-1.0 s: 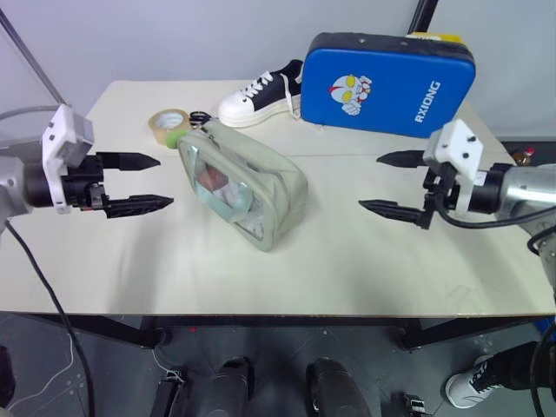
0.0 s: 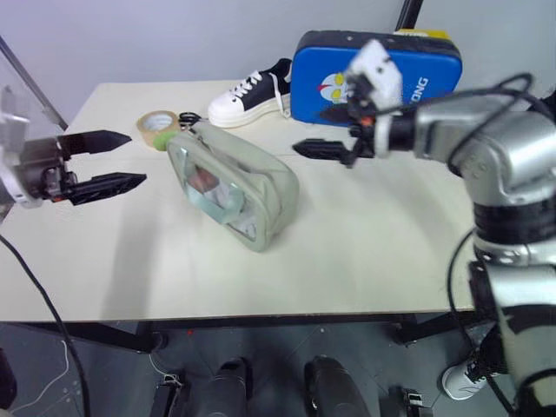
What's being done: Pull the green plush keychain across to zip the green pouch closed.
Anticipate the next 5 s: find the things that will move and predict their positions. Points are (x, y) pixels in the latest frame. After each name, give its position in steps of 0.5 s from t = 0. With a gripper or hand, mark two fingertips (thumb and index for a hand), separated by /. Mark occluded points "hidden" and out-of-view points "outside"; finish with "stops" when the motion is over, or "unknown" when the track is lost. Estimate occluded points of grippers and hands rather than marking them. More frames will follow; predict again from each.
green zip pouch: (234, 186) (229, 184) (228, 184) (239, 169) (259, 200) (260, 205) (255, 208) (251, 215) (255, 214) (261, 210) (261, 212)
green plush keychain: (165, 140) (159, 140) (157, 140) (149, 140) (171, 199) (171, 204) (163, 207) (160, 216) (164, 214) (171, 208) (172, 209)
left gripper: (132, 138)/(147, 176) (122, 143)/(137, 178) (128, 164)/(143, 201) (132, 155)/(147, 193) (145, 152)/(158, 189) (149, 153)/(161, 189) (149, 154)/(161, 189) (149, 154)/(161, 191) (148, 156)/(160, 193) (148, 158)/(158, 195) (158, 171)/(167, 207)
right gripper: (318, 114)/(292, 147) (221, 130)/(206, 164) (208, 149)/(194, 172) (237, 147)/(229, 157) (255, 189)/(251, 199) (255, 198)/(251, 209) (251, 196)/(247, 208) (247, 203)/(244, 216) (254, 184)/(257, 222) (275, 164)/(279, 212) (318, 192)/(312, 214)
human hand: outside (543, 175)/(535, 171) (553, 183)/(546, 178) (536, 162)/(527, 158) (525, 156)/(516, 153) (545, 180)/(536, 176) (530, 162)/(522, 157) (526, 164)/(516, 160) (535, 173)/(526, 169) (540, 169)/(533, 168) (535, 167)/(526, 163)

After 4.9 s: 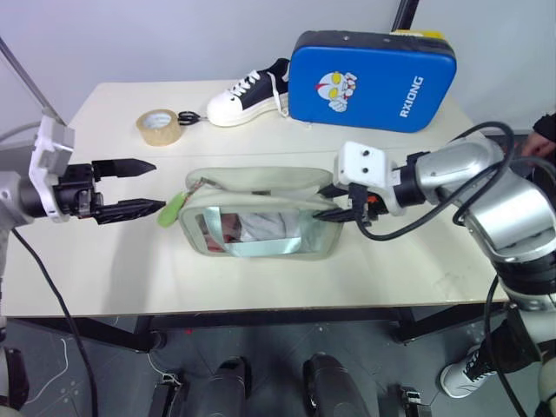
green plush keychain: (172, 209) (173, 207) (180, 205) (195, 172) (224, 165) (225, 166) (224, 169) (226, 172) (226, 170) (265, 163) (364, 158)
left gripper: (156, 168)/(166, 203) (162, 187)/(170, 222) (172, 210)/(175, 217) (186, 178)/(191, 185) (216, 163)/(218, 186) (187, 162)/(192, 198) (191, 190)/(198, 204) (195, 197)/(203, 204) stops
right gripper: (317, 192)/(312, 215) (324, 194)/(314, 208) (325, 194)/(315, 208) (323, 193)/(313, 208) (324, 194)/(313, 208) (325, 196)/(315, 210) (326, 196)/(316, 210) (312, 157)/(303, 195) (260, 149)/(253, 186) (267, 160)/(263, 177) (363, 155)/(357, 164)
human hand: (532, 162)/(522, 160) (549, 185)/(541, 178) (545, 177)/(537, 171) (546, 175)/(537, 170) (550, 188)/(542, 182) (542, 173)/(533, 168) (545, 180)/(536, 175) outside (543, 177)/(534, 172) (543, 178)/(534, 173) outside

